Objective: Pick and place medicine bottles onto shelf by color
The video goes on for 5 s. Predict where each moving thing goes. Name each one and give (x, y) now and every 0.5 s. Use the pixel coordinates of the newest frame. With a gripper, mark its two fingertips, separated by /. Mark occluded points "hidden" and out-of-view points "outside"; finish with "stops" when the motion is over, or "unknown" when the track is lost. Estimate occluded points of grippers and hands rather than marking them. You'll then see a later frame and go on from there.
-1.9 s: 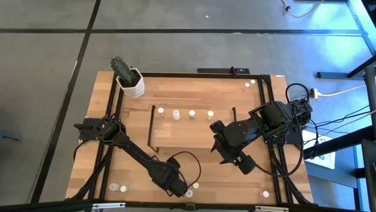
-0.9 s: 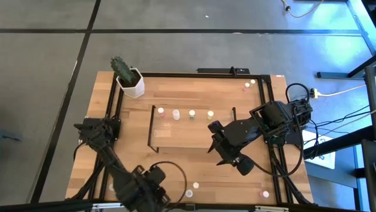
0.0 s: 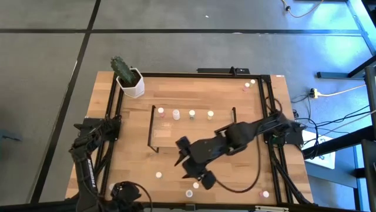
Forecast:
green bottle with white cap: (159, 175) (159, 175) hidden hidden hidden hidden hidden hidden hidden hidden (165, 160)
robot's left gripper: (141, 196)/(148, 203) (135, 201)/(141, 208) (134, 202)/(140, 209) (134, 202)/(140, 209) (134, 202)/(140, 209) (134, 202)/(140, 209) (134, 202)/(140, 209) (134, 202)/(140, 209) (134, 201)/(140, 210) (134, 201)/(140, 210) (139, 199)/(144, 207)
robot's right gripper: (182, 178)/(175, 167) (170, 183)/(163, 174) (162, 182)/(157, 173) (159, 180)/(154, 171) (159, 180)/(154, 172) (160, 181)/(155, 172) (160, 181)/(155, 173) (159, 178)/(156, 174) (157, 178)/(155, 173) (158, 176)/(156, 170) (168, 161)/(166, 156)

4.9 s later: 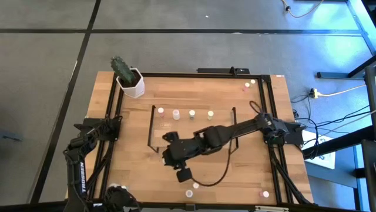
green bottle with white cap: (165, 160) hidden hidden hidden hidden (206, 132) (200, 131) (194, 128) hidden hidden hidden
robot's left gripper: (137, 200)/(142, 208) (150, 189)/(156, 198) (156, 183)/(161, 192) (161, 178)/(166, 187) (162, 176)/(167, 186) (162, 176)/(168, 185) (164, 173)/(170, 182) (168, 168)/(174, 176) stops
robot's right gripper: (165, 164)/(163, 158) (177, 150)/(176, 144) (186, 140)/(186, 134) (194, 135)/(194, 129) (206, 131)/(206, 125) (207, 131)/(208, 125) (195, 137)/(195, 131) (191, 132)/(191, 126) (190, 133)/(190, 128) (191, 132)/(191, 127) (191, 131)/(191, 126)

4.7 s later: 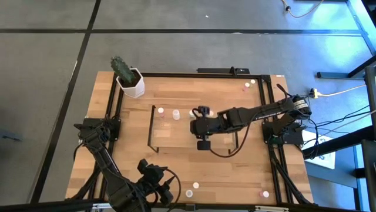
robot's left gripper: (168, 168)/(174, 176) (168, 168)/(174, 176) (168, 168)/(174, 176) (168, 168)/(174, 177) (166, 170)/(173, 178) (165, 172)/(171, 181) (164, 174)/(170, 183) (160, 178)/(166, 188) (155, 188)/(159, 198) (154, 188)/(157, 200) (152, 190)/(155, 202)
robot's right gripper: (191, 131)/(191, 126) (191, 131)/(191, 125) (191, 132)/(192, 124) (191, 133)/(192, 123) (189, 130)/(190, 119) (193, 140)/(192, 128) (206, 163)/(200, 151) (208, 177)/(201, 165) (207, 181)/(200, 170) (203, 186)/(196, 176) (201, 190)/(194, 180)

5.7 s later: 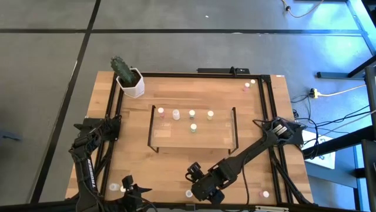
robot's right gripper: (200, 192)/(193, 183) (199, 191)/(192, 182) (198, 190)/(192, 181) (198, 190)/(192, 181) (197, 187)/(192, 181) (196, 186)/(193, 182) (195, 186)/(193, 182) (200, 176)/(199, 170) (210, 145)/(213, 140) (210, 130)/(213, 126) (210, 131)/(212, 127)

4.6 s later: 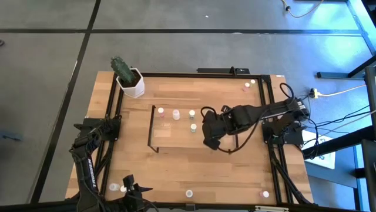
robot's left gripper: (153, 189)/(156, 201) (153, 189)/(156, 201) (153, 189)/(156, 201) (154, 188)/(158, 199) (156, 185)/(160, 197) (156, 185)/(160, 197) (156, 185)/(160, 197) (156, 186)/(159, 198) (148, 193)/(151, 205) (133, 200)/(137, 211) (128, 203)/outside
robot's right gripper: (211, 131)/(213, 126) (210, 132)/(212, 127) (209, 132)/(211, 127) (209, 132)/(211, 127) (208, 132)/(209, 127) (208, 133)/(210, 126) (207, 134)/(211, 124) (208, 131)/(212, 121) (206, 144)/(207, 132) (204, 179)/(201, 165) (202, 185)/(199, 171)

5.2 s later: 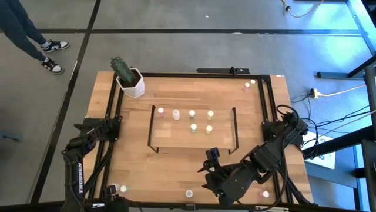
robot's right gripper: (202, 185)/(198, 172) (202, 199)/(196, 187) (194, 203)/(187, 193) (192, 201)/(185, 193) (190, 198)/(183, 190) (192, 198)/(185, 190) (191, 197)/(185, 190) (189, 195)/(186, 190) (183, 195)/(180, 188) (175, 177)/(174, 171) (173, 164)/(173, 157)

